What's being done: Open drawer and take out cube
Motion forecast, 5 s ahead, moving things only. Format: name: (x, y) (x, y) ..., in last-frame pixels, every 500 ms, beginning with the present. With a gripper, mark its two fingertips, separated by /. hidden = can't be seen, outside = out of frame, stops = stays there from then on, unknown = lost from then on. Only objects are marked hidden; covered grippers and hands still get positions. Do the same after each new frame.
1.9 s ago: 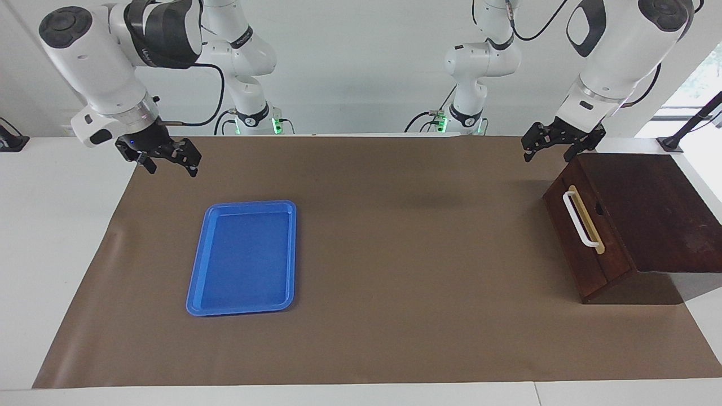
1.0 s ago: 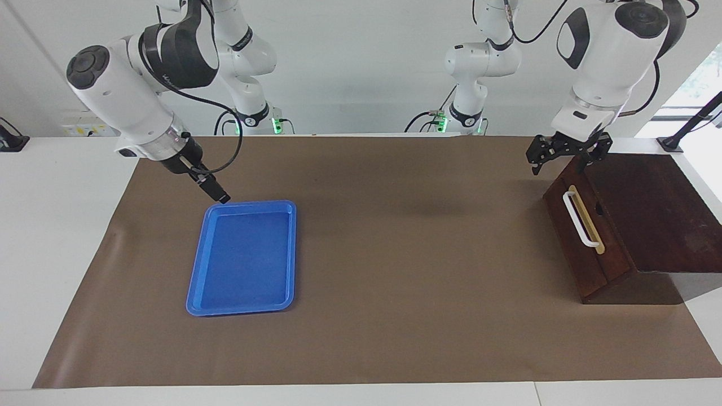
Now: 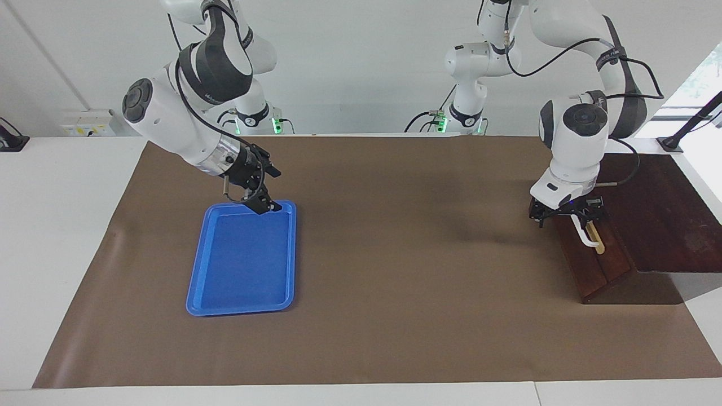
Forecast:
wooden drawer with white handle: (630, 224) (628, 224) (606, 224) (584, 224) (567, 224) stops
robot's left gripper: (544, 226)/(583, 226) (547, 228)/(585, 229) (529, 233)/(565, 233) (491, 236)/(526, 234) (472, 234)/(506, 232) (479, 229)/(515, 226) (504, 215)/(538, 204) (568, 223)/(577, 196) (570, 225)/(567, 197) (566, 228)/(561, 201) (564, 228)/(557, 201)
robot's right gripper: (278, 178)/(279, 209) (298, 189)/(302, 218) (310, 190)/(313, 219) (323, 191)/(328, 219) (325, 190)/(331, 219) (331, 184)/(338, 214) (331, 184)/(338, 212) (318, 184)/(323, 214) stops

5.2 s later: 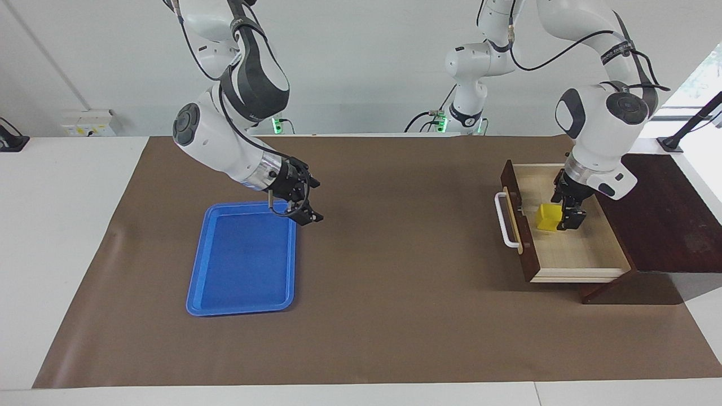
yellow cube: (549, 217) (555, 213) (531, 199) (469, 194) (433, 194) (423, 200) (418, 199) stops
robot's left gripper: (563, 228)/(556, 203) (566, 224)/(562, 208) (546, 207)/(541, 189) (478, 201)/(469, 185) (441, 199)/(433, 183) (437, 206)/(428, 190) (431, 206)/(423, 190) stops
robot's right gripper: (317, 188)/(320, 219) (317, 188)/(320, 219) (317, 188)/(320, 219) (327, 186)/(332, 216) (354, 196)/(362, 227) (371, 188)/(381, 218) (380, 185)/(392, 213) (392, 186)/(403, 215) (398, 182)/(410, 210) (400, 185)/(411, 213) (406, 188)/(415, 216)

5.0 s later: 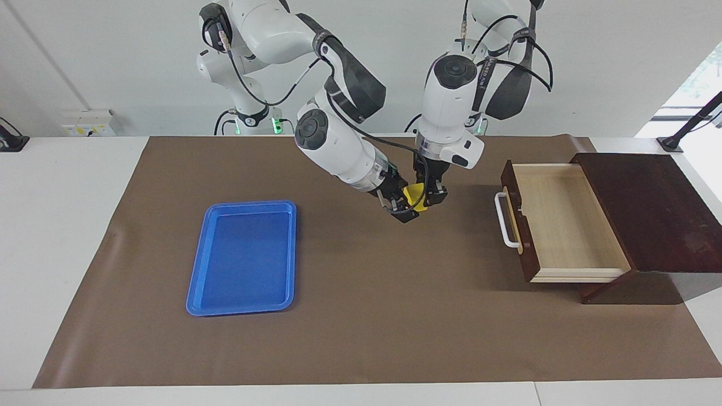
wooden drawer with white handle: (562, 224) (562, 224) (562, 224) (562, 224) (562, 224) (562, 224) (579, 224) (622, 224) (630, 224) stops
yellow cube: (415, 197) (417, 198) (419, 201) (420, 202) (370, 229) (264, 252) (251, 247) stops
robot's left gripper: (428, 205)/(420, 189) (429, 206)/(422, 191) (430, 207)/(423, 192) (439, 213)/(428, 185) (490, 227)/(480, 198) (520, 234)/(512, 207) (535, 232)/(526, 205) (587, 229)/(578, 203) (595, 228)/(586, 201) (580, 206)/(583, 179) (540, 168)/(568, 154)
robot's right gripper: (406, 188)/(415, 216) (409, 189)/(417, 212) (411, 191)/(417, 208) (410, 192)/(417, 209) (364, 219)/(368, 238) (257, 242)/(256, 262) (245, 238)/(243, 256) (244, 237)/(242, 254) (241, 229)/(239, 257) (219, 207)/(219, 235) (175, 164)/(190, 186)

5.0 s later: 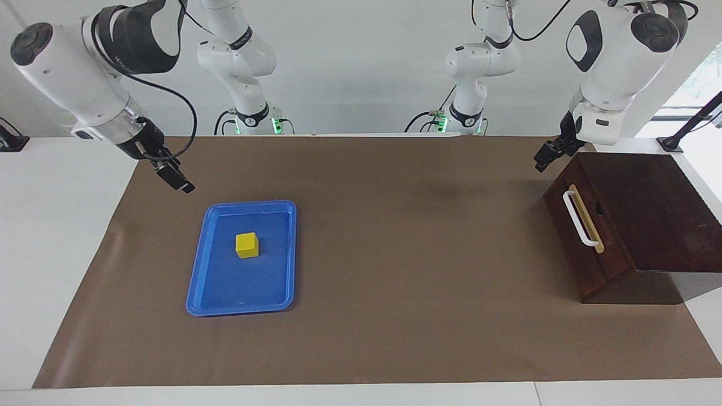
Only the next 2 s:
robot's left gripper: (541, 169)/(568, 154) (529, 161)/(562, 154) (522, 162)/(557, 158) (527, 160)/(562, 157) (530, 154)/(567, 152)
robot's right gripper: (177, 167)/(191, 189) (163, 157)/(196, 167) (165, 160)/(202, 165) stops

